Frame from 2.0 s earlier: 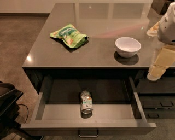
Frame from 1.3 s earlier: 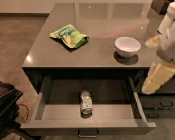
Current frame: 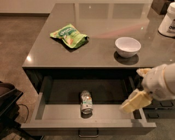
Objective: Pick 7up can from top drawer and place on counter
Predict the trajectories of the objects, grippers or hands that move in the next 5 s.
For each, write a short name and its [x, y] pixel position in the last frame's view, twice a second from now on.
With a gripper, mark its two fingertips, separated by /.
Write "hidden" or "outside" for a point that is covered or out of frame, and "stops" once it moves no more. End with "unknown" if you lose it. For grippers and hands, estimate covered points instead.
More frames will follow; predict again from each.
robot gripper with yellow fingers: [122, 110]/[138, 71] [112, 110]/[132, 75] [102, 110]/[126, 79] [92, 111]/[120, 82] [85, 114]/[113, 86] [77, 113]/[105, 88] [74, 112]/[102, 88] [76, 110]/[104, 88] [78, 107]/[105, 88] [77, 106]/[103, 88] [75, 107]/[101, 89]

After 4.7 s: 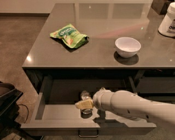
silver 7up can: [86, 102] [86, 102] [86, 102] [86, 102] [86, 101] [86, 100] [84, 101] [84, 100] [83, 100] [80, 98] [74, 93]
robot gripper with yellow fingers: [76, 106]/[103, 88] [75, 107]/[100, 89] [72, 108]/[97, 90] [71, 109]/[96, 91] [73, 106]/[93, 92] [75, 103]/[91, 92] [77, 101]/[90, 93] [77, 100]/[89, 92] [76, 100]/[88, 92] [73, 98]/[84, 89] [67, 95]/[77, 83]

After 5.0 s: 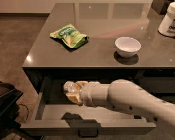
silver 7up can: [74, 93] [77, 96] [80, 94] [84, 83] [88, 74] [94, 62] [100, 50] [95, 45] [91, 45] [90, 45] [89, 48]
robot gripper with yellow fingers: [67, 95]/[77, 83] [70, 97]/[80, 85] [73, 96]/[83, 84] [76, 86]/[87, 71] [80, 77]/[91, 63] [86, 65]/[97, 52] [93, 52]/[103, 40] [88, 46]/[97, 36] [84, 46]/[93, 36] [83, 47]/[91, 37] [81, 52]/[95, 34]

